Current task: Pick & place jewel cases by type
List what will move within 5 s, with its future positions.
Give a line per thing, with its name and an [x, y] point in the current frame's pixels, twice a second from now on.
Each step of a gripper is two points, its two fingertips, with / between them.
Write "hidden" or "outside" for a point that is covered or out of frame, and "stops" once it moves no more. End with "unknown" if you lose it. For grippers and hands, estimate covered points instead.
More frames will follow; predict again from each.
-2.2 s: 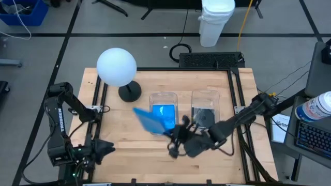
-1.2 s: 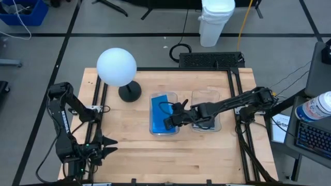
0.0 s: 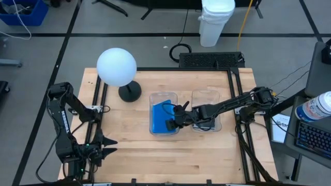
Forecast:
robot's left gripper: [118, 143]/[117, 149] [118, 143]/[117, 149] [125, 132]/[126, 138] [132, 129]/[132, 129] [107, 99]/[107, 100] [120, 123]/[120, 123] [121, 118]/[121, 118] [123, 115]/[123, 115] [128, 114]/[128, 114] [128, 117]/[128, 117] [129, 118]/[129, 118]
robot's right gripper: [165, 125]/[169, 124] [172, 127]/[175, 126] [176, 121]/[177, 117] [190, 109]/[190, 108] [206, 96]/[206, 96] [203, 104]/[203, 104] [203, 107]/[203, 107] [210, 104]/[210, 104] [207, 107]/[207, 107] [206, 110]/[206, 110] [206, 106]/[206, 106]

